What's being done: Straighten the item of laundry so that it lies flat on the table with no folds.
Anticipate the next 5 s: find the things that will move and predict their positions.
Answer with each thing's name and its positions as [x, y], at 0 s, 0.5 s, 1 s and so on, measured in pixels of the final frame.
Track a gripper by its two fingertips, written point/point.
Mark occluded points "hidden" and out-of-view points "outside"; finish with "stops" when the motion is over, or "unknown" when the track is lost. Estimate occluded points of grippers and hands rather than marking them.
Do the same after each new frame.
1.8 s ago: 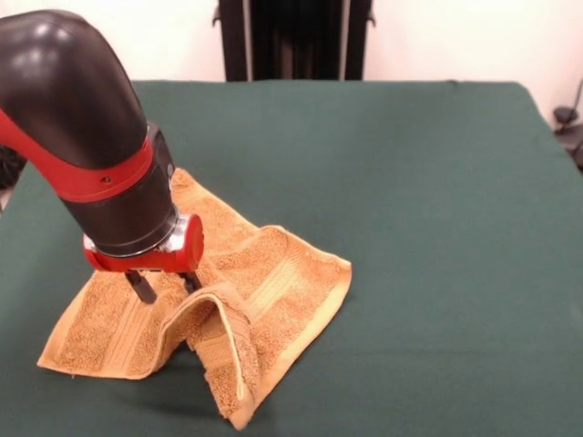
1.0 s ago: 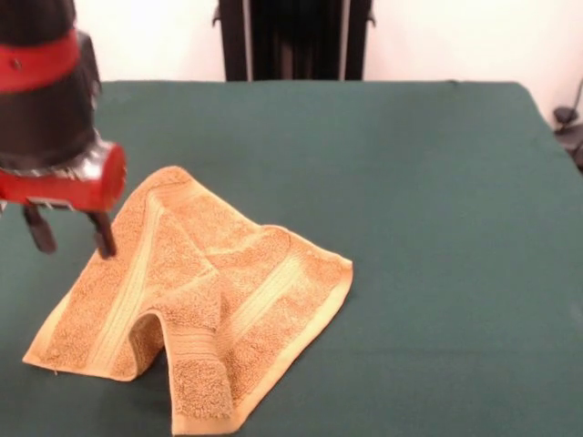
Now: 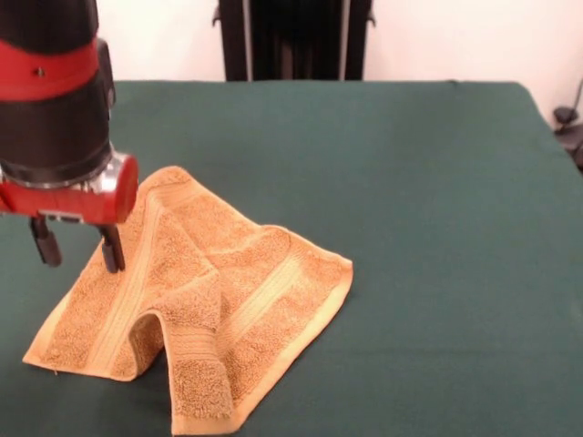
gripper: [113, 274]/[67, 268] [115, 313]/[75, 307] [118, 318]/[80, 312] [115, 319]/[77, 313] [113, 320]/[75, 314] [110, 321]/[71, 315] [107, 321]/[68, 314] [106, 321]/[68, 314] [105, 320]/[67, 314] [83, 317]/[83, 317] [82, 318]/[82, 318]

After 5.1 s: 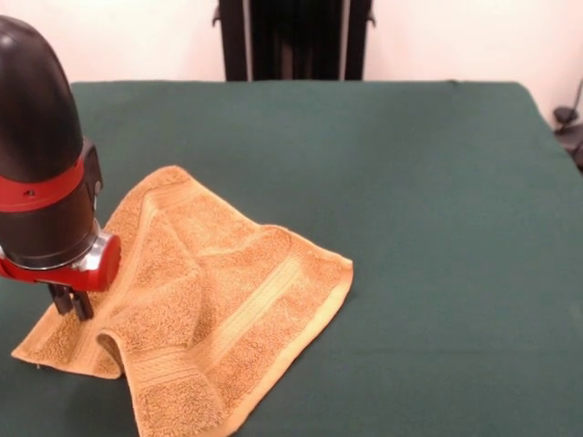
orange towel: [181, 300] [144, 306] [74, 303] [61, 300] [54, 297] stops
gripper: [81, 318]/[81, 318] [24, 306]/[24, 306] outside outside outside stops

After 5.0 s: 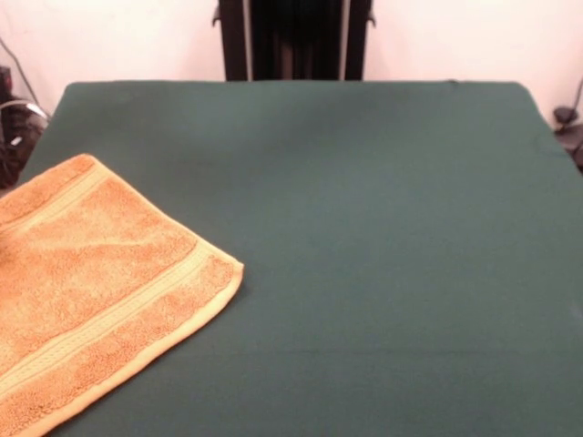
gripper: outside outside outside outside outside outside outside outside outside outside [57, 300]/[8, 294]

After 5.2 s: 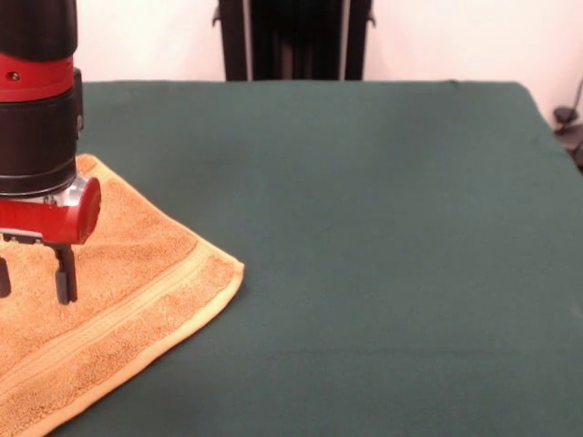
orange towel: [53, 297] [53, 297] [53, 297] [53, 297] [52, 298] [45, 303] [35, 310] [29, 313] stops
gripper: [63, 302]/[15, 296] [67, 306]/[21, 300] [81, 311]/[37, 306] [83, 312]/[40, 307] [111, 321]/[71, 317] [89, 344]/[49, 339] [56, 367]/[15, 359] [45, 374]/[5, 366] [45, 374]/[4, 366] [47, 371]/[6, 363] [54, 364]/[12, 356]

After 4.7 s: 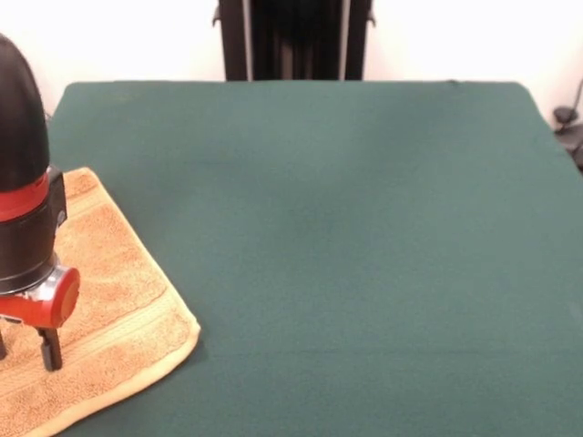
orange towel: [30, 313] [32, 312] [32, 312] [34, 312] [39, 311] [46, 310] [50, 308] [53, 307] [58, 307] [63, 307] [63, 307]
gripper: [47, 370]/[7, 362] [56, 362]/[15, 355] [58, 363]/[16, 355] [63, 362]/[21, 354] [79, 353]/[38, 345] [116, 335]/[76, 329] [131, 326]/[92, 320] [165, 302]/[128, 298] [208, 281]/[172, 278] [225, 278]/[189, 275] [224, 277]/[189, 274]

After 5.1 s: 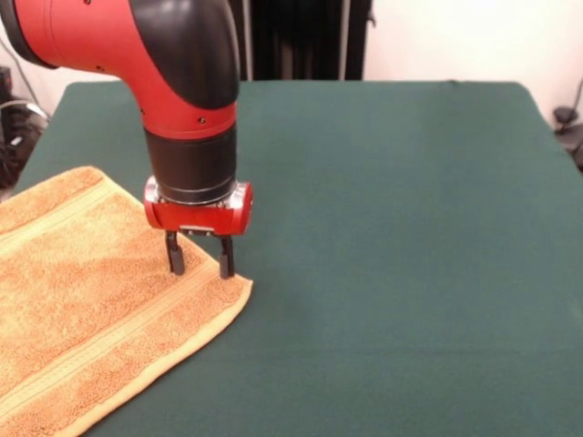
gripper: [224, 277]/[189, 274] [230, 277]/[195, 273] [231, 278]/[196, 275] [230, 282]/[195, 278] [230, 283]/[195, 279] [229, 284]/[194, 280] [227, 287]/[192, 283] [226, 288]/[191, 285] [226, 289]/[191, 286] [227, 291]/[191, 287] [229, 296]/[193, 289]

